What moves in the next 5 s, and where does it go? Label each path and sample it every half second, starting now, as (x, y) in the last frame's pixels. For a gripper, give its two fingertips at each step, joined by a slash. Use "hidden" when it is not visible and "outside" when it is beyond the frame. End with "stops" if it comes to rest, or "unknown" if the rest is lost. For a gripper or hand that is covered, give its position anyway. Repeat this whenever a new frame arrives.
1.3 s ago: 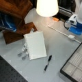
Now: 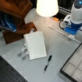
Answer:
gripper: (75, 33)/(75, 33) (74, 35)/(74, 35) (73, 38)/(73, 38) (73, 39)/(73, 39) (73, 37)/(73, 37) (76, 32)/(76, 32) (75, 34)/(75, 34) (74, 34)/(74, 34) (70, 32)/(74, 33) (64, 29)/(75, 33) (59, 29)/(70, 34)

